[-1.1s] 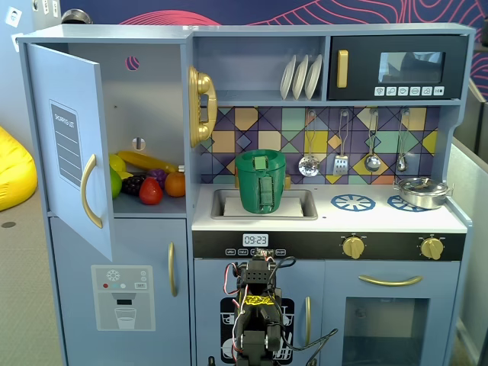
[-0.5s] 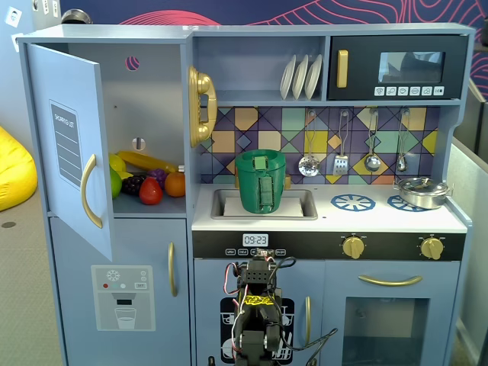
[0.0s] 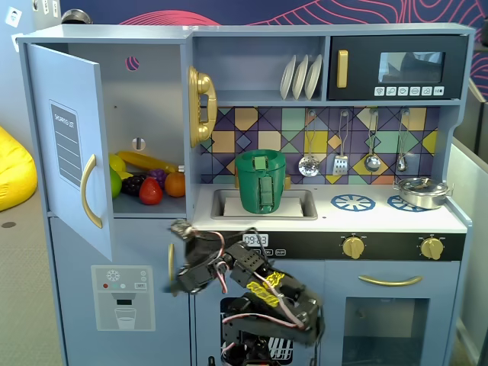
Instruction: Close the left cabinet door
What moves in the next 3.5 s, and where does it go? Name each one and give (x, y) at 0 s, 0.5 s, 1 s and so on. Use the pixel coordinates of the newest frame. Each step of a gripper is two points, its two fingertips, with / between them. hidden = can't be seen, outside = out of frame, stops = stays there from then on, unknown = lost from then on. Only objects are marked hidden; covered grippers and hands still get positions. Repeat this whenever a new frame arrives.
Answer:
blue cabinet door with shopping list: (72, 145) (72, 145) (72, 145) (85, 141) (103, 132) (110, 128) stops
black robot gripper: (169, 278)/(164, 290) (99, 266)/(96, 280) (51, 255)/(49, 269) (62, 234)/(60, 247) (117, 206)/(112, 216) (190, 237)/(187, 249) (243, 284)/(242, 296) (257, 296)/(257, 308)

